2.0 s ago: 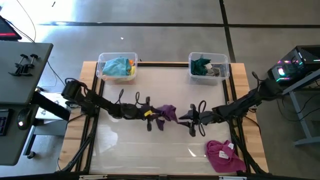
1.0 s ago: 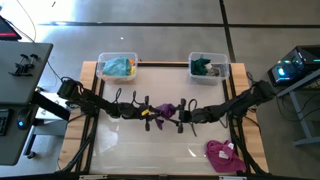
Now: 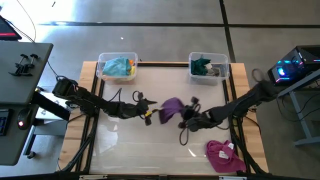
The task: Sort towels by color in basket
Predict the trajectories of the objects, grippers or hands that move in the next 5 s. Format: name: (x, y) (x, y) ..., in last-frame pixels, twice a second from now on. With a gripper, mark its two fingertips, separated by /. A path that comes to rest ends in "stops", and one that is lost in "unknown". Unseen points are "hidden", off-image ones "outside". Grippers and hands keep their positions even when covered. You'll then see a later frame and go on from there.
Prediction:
purple towel: (171, 109) (191, 86) (208, 68) (208, 68) (209, 68) (210, 68) stops
magenta towel: (223, 157) (223, 157) (223, 157) (223, 157) (223, 157) (223, 157) (223, 157) (223, 157) (223, 157) (223, 158) (201, 135)
robot's right gripper: (177, 106)/(177, 106) (213, 70)/(214, 70) (216, 65)/(217, 65) (215, 65)/(220, 62) (214, 63)/(217, 61) (209, 71)/(209, 71) (210, 67)/(214, 65) (203, 106)/(205, 102) (214, 145)/(216, 141) (216, 154)/(218, 149) (199, 140)/(200, 140)

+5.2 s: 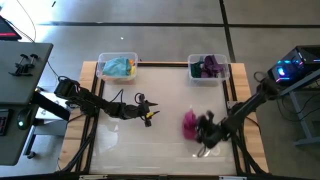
magenta towel: (191, 125) (210, 60) (207, 64) stops
robot's left gripper: (158, 105)/(160, 111) (159, 104)/(160, 110) (159, 104)/(160, 110) (159, 103)/(160, 109) (159, 104)/(160, 110) (159, 104)/(160, 110) (159, 98)/(160, 104) (150, 85)/(151, 90) (147, 77)/(149, 82) (141, 73)/(143, 79) (136, 85)/(137, 92)
robot's right gripper: (193, 123)/(193, 123) (211, 62)/(211, 61) (206, 63)/(207, 62) (208, 65)/(212, 62) (202, 66)/(202, 66) (203, 68)/(204, 67) (196, 78)/(197, 76) (197, 107)/(197, 105) (203, 121)/(202, 118) (201, 116)/(200, 114) (199, 111)/(198, 108)

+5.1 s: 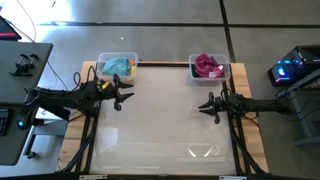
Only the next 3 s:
robot's left gripper: (134, 86)/(135, 92) (126, 90)/(126, 96) (126, 93)/(126, 99) (127, 95)/(127, 101) (126, 98)/(126, 104) (126, 106)/(125, 112) (126, 106)/(125, 112)

